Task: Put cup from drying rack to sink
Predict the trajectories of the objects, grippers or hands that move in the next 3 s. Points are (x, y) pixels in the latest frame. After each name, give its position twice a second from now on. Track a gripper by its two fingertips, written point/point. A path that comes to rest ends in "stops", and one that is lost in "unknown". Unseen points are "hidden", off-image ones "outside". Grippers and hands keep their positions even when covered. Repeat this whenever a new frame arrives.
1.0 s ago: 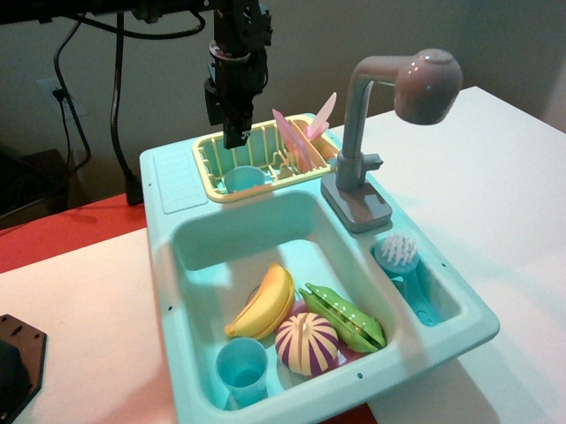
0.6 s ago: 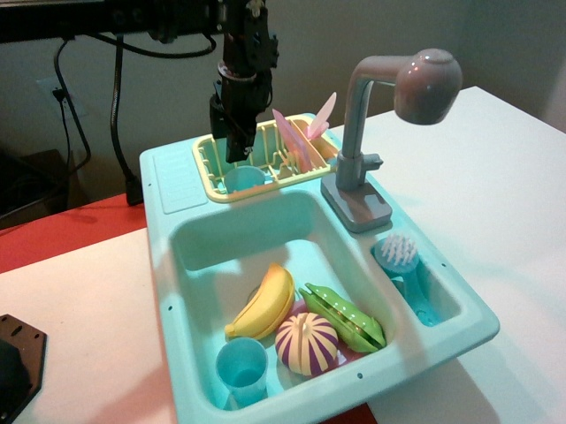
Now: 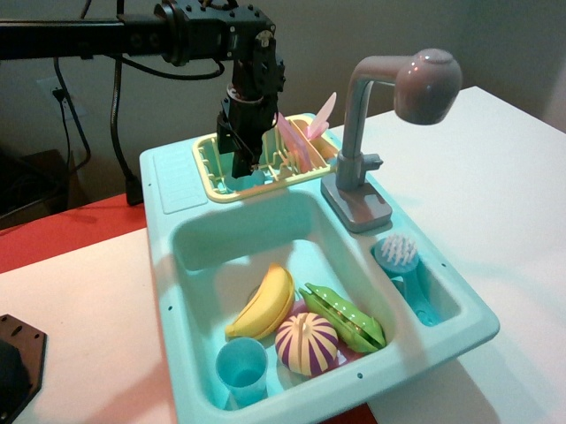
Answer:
light blue cup with handle: (247, 184) (247, 184) (246, 183) (245, 181) (246, 171) (261, 165) (279, 176)
black robot gripper: (241, 177)/(225, 154) (242, 185)/(229, 165) (240, 183)/(233, 173) (238, 175)/(233, 169) (238, 162)/(233, 156) (251, 153)/(246, 147) (267, 163)/(263, 157)

